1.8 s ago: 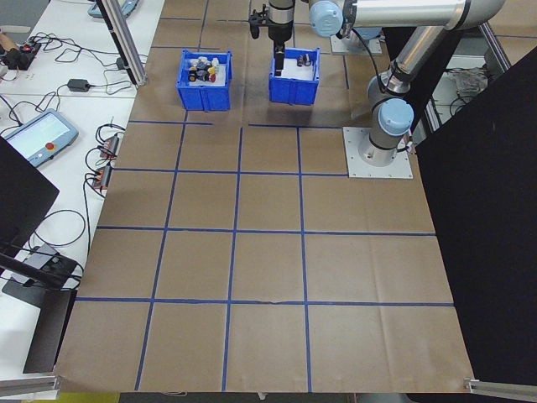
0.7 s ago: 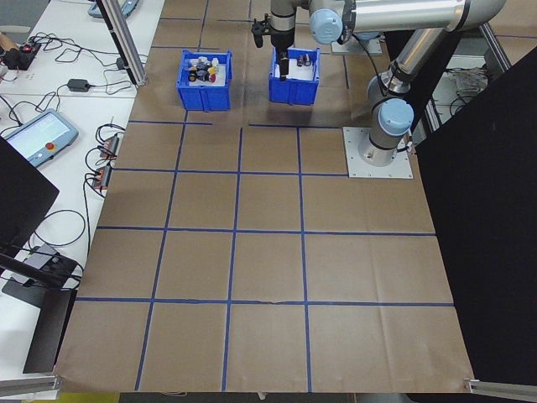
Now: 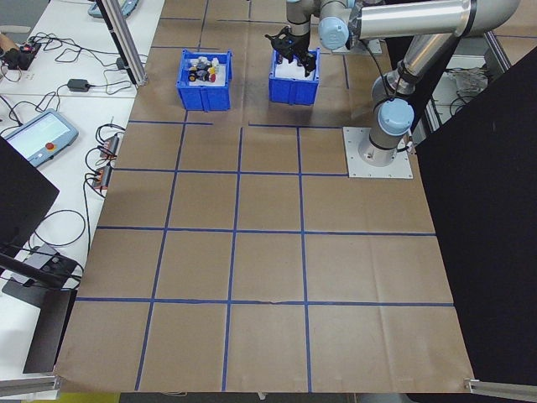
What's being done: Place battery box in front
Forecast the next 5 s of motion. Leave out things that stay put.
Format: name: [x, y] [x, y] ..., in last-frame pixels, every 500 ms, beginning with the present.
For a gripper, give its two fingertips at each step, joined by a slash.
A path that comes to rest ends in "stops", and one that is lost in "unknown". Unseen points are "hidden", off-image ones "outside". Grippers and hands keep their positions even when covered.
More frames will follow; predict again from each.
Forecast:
blue bin with dark batteries: [294, 76] [294, 76] [294, 76] [294, 76] [294, 76] [294, 75] [293, 74] [291, 73] [282, 76] [261, 86] [242, 88]
blue bin with colourful buttons: [205, 80] [205, 80] [205, 80] [205, 80] [205, 80] [204, 78] [201, 67] [197, 55] [201, 39] [216, 16] [228, 5]
right gripper: [307, 75]/[300, 69] [308, 70]/[300, 67] [308, 66]/[301, 65] [308, 67]/[302, 67] [308, 69]/[303, 68] [308, 70]/[304, 70] [308, 69]/[303, 69] [307, 69]/[303, 68] [300, 73]/[296, 72] [283, 86]/[279, 85] [266, 89]/[262, 87]
left gripper: outside outside [219, 41]/[242, 44] [219, 53]/[240, 56] [218, 65]/[239, 67] [218, 74]/[237, 76] [215, 61]/[229, 62] [213, 47]/[222, 48] [211, 39]/[218, 40] outside outside

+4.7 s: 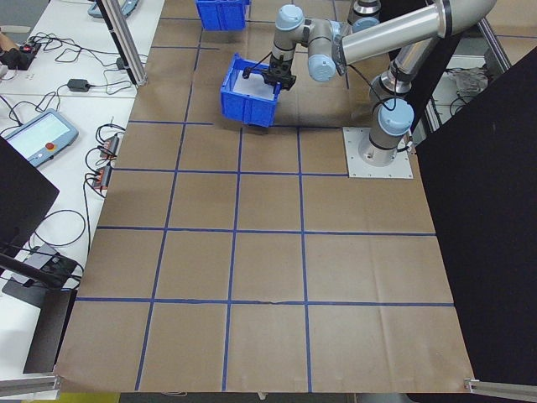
blue bin with dark batteries: [251, 91] [234, 85] [217, 79] [206, 73] [209, 67] [211, 68] stops
blue bin with colourful buttons: [223, 5] [233, 5] [243, 6] [250, 5] [250, 3] [256, 10] [263, 17] [271, 28] [276, 41] [278, 52] [280, 63]
right gripper: [275, 92]/[271, 91] [257, 85]/[253, 84] [239, 78]/[235, 76] [226, 70]/[222, 69] [227, 63]/[223, 62] [228, 62]/[223, 61] [229, 63]/[223, 61] [229, 68]/[224, 64] [231, 74]/[229, 68] [237, 75]/[236, 68] [243, 76]/[243, 69]
left gripper: outside outside outside outside outside outside outside [288, 23]/[293, 23] [294, 35]/[299, 35] [296, 45]/[301, 45] [298, 56]/[304, 56]

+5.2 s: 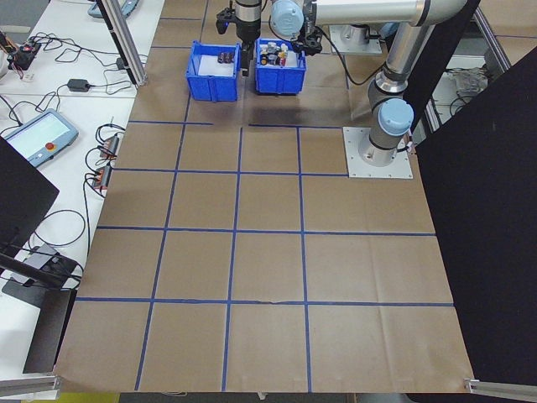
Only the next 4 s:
right gripper: [245, 76]/[245, 70] [246, 78]/[246, 71] [247, 77]/[247, 71] [249, 76]/[249, 70] [255, 75]/[255, 69] [261, 74]/[261, 68] stops
left gripper: [299, 59]/[305, 59] [297, 60]/[307, 61] [295, 47]/[310, 49] [294, 32]/[312, 35] outside outside outside outside outside

